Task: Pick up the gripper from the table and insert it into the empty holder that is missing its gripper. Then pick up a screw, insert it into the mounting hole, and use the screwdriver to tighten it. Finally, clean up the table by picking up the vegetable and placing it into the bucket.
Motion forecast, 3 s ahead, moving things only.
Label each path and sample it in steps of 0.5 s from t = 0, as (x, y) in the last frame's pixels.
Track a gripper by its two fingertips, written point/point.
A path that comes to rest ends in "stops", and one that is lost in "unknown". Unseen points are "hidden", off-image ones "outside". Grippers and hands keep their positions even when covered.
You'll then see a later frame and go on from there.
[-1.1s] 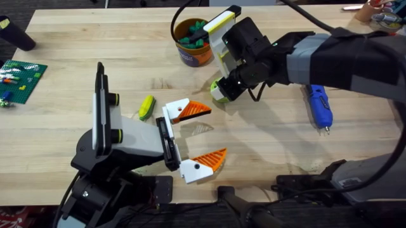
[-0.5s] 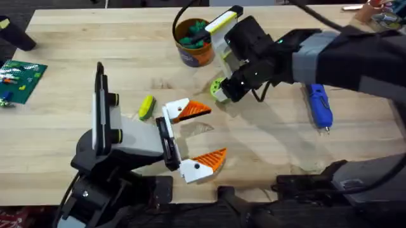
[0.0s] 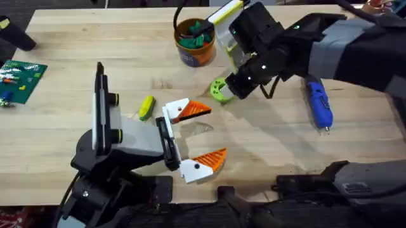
right gripper: (227, 89)/(226, 85) (227, 90)/(225, 85) (227, 90)/(225, 85) (227, 89)/(226, 84) (228, 85)/(227, 82) (227, 75)/(225, 71) (207, 62)/(205, 58)

